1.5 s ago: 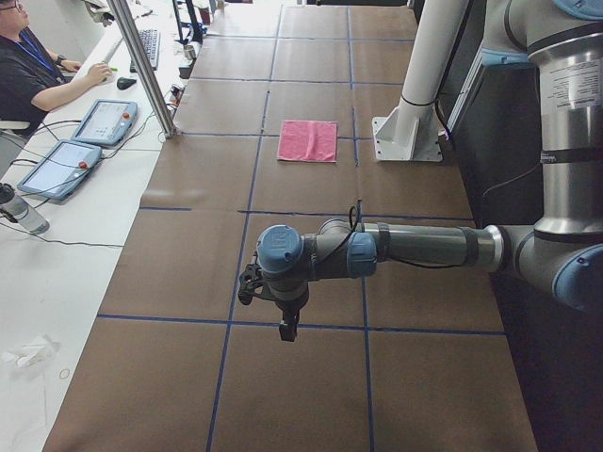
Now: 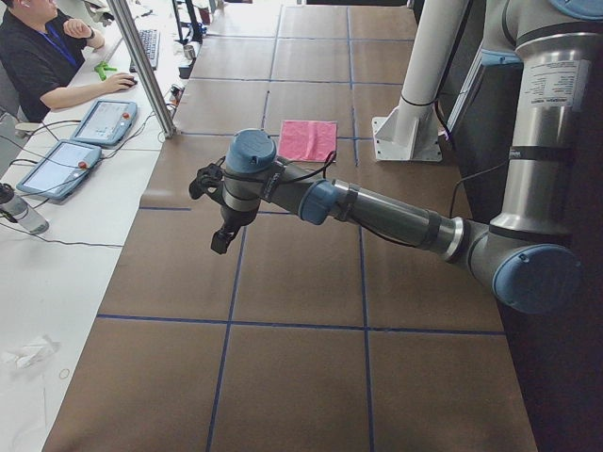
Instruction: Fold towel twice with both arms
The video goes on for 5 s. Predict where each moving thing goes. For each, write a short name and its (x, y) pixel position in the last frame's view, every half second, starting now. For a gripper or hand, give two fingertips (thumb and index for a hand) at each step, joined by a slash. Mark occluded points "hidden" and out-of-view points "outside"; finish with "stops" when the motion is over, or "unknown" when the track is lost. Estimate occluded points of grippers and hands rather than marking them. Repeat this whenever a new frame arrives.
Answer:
hand (as seen in image) on the left: (66, 28)/(68, 23) (58, 21)/(57, 14) (51, 13)/(45, 5) (54, 10)/(48, 3) (57, 6)/(50, 2) (57, 11)/(50, 6) (55, 20)/(50, 14) (53, 30)/(49, 22) (53, 31)/(49, 23) (61, 36)/(60, 32) (73, 43)/(78, 45)
robot's left gripper: (224, 250)/(244, 225) (244, 221)/(261, 197) (277, 186)/(285, 163) (305, 167)/(306, 147) (320, 160)/(317, 145) (325, 162)/(323, 151) (329, 163)/(327, 155) (333, 164)/(331, 155) stops
robot's right gripper: outside (299, 4)/outside (301, 25)/(300, 21) (306, 56)/(308, 52) (315, 82)/(319, 77) (323, 94)/(328, 88) stops

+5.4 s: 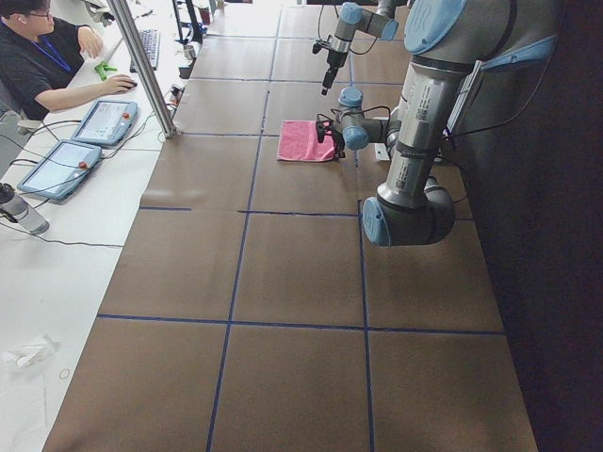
hand (as seen in image) on the left: (83, 49)/(91, 55) (110, 55)/(120, 57) (98, 45)/(103, 43) (66, 26)/(63, 20) (57, 17)/(50, 10) (61, 12)/(54, 6) (65, 7)/(57, 2) (66, 5)/(58, 1) (65, 5)/(57, 1) (63, 11)/(55, 5) (62, 17)/(55, 8)
robot's left gripper: (335, 159)/(335, 159) (332, 156)/(332, 156) (330, 156)/(330, 156) (330, 155)/(330, 155) (330, 154)/(330, 154) (331, 154)/(331, 153) (331, 153)/(331, 153) (331, 153)/(331, 153) (331, 153)/(331, 153) (331, 153)/(331, 153) (335, 143)/(335, 143)
robot's right gripper: (324, 95)/(329, 89) (331, 101)/(335, 95) (335, 115)/(341, 109) (335, 118)/(340, 113) (334, 122)/(339, 117) (333, 124)/(338, 119) (333, 124)/(337, 120) (333, 124)/(336, 121) (333, 123)/(335, 121) (333, 122)/(333, 122) (332, 111)/(332, 111)

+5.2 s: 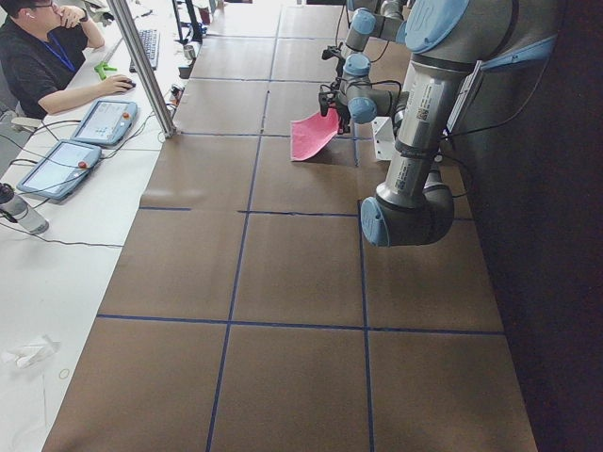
hand (as seen in image) on the right: (123, 78)/(133, 81) (124, 78)/(133, 81) (124, 78)/(134, 81) (124, 78)/(134, 81) (124, 78)/(134, 81) (124, 78)/(134, 81) (125, 77)/(134, 80) (120, 75)/(127, 77) (111, 71)/(116, 72) (120, 75)/(130, 78) (125, 77)/(134, 80)
hand (as seen in image) on the left: (61, 19)/(56, 9) (63, 20)/(57, 10) (64, 21)/(59, 12) (65, 21)/(60, 12) (64, 20)/(60, 11) (64, 19)/(59, 9) (64, 19)/(59, 9) (63, 18)/(58, 8) (62, 17)/(57, 7) (62, 17)/(57, 7) (115, 27)/(120, 24)
robot's left gripper: (340, 134)/(340, 134) (340, 130)/(340, 130) (326, 143)/(326, 143) (317, 147)/(317, 147) (304, 151)/(304, 150) (289, 154)/(288, 144) (296, 156)/(296, 139) (311, 162)/(310, 145) (319, 161)/(317, 151) (321, 162)/(319, 153) (324, 163)/(322, 155)
robot's right gripper: (333, 102)/(333, 102) (334, 99)/(334, 99) (326, 106)/(326, 106) (314, 111)/(314, 111) (304, 109)/(306, 108) (287, 107)/(294, 100) (280, 96)/(287, 85) (276, 74)/(280, 63) (275, 68)/(279, 58) stops

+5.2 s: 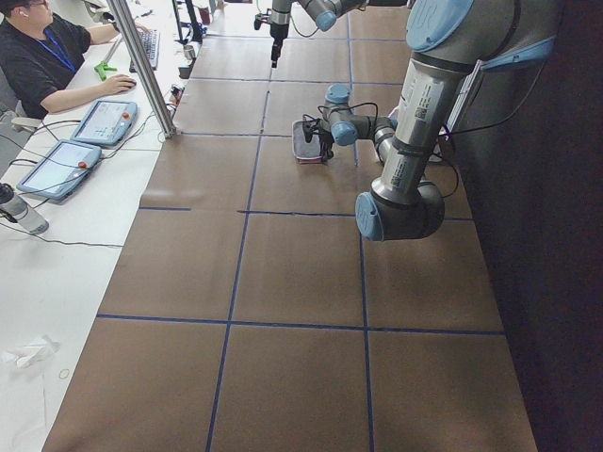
pink and grey towel: (308, 141) (308, 141) (307, 138) (304, 132) (301, 126) stops
hand (as seen in image) on the left: (138, 31)/(148, 31) (140, 35)/(151, 34) (141, 38)/(153, 37) (141, 38)/(153, 38) (141, 39)/(153, 39) (135, 29)/(144, 27) (131, 21)/(139, 18) (131, 21)/(139, 17) (132, 20)/(139, 16) (133, 23)/(141, 20) (134, 27)/(143, 26)
robot's left gripper: (324, 163)/(322, 156) (323, 158)/(323, 157) (322, 146)/(322, 146) (316, 124)/(316, 124) (308, 114)/(308, 114) (299, 113)/(299, 113) (292, 115)/(290, 105) (290, 115)/(292, 101) (277, 144)/(285, 128) (250, 203)/(267, 185) (261, 275)/(275, 249)
robot's right gripper: (275, 68)/(279, 58) (275, 68)/(278, 58) (275, 67)/(278, 56) (275, 62)/(278, 52) (275, 61)/(279, 51) (275, 61)/(279, 51) (276, 60)/(279, 50) (278, 55)/(280, 46) (282, 35)/(281, 25) (296, 7)/outside (310, 2)/outside

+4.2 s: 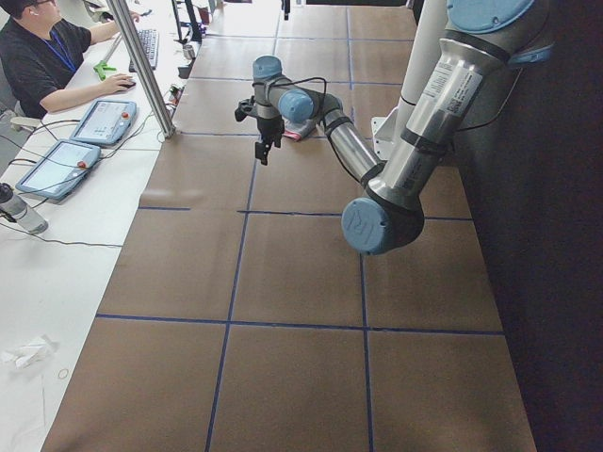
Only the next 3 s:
hand (as seen in image) on the left: (132, 20)/(139, 16) (133, 24)/(142, 22) (135, 29)/(144, 28) (136, 32)/(146, 32) stops
robot's left gripper: (266, 164)/(278, 148) (248, 232)/(266, 211) (269, 298)/(281, 269) (288, 328)/(295, 295) (292, 332)/(299, 299) stops
robot's right gripper: (287, 22)/(285, 13) (302, 2)/outside (314, 1)/outside (317, 4)/outside stops

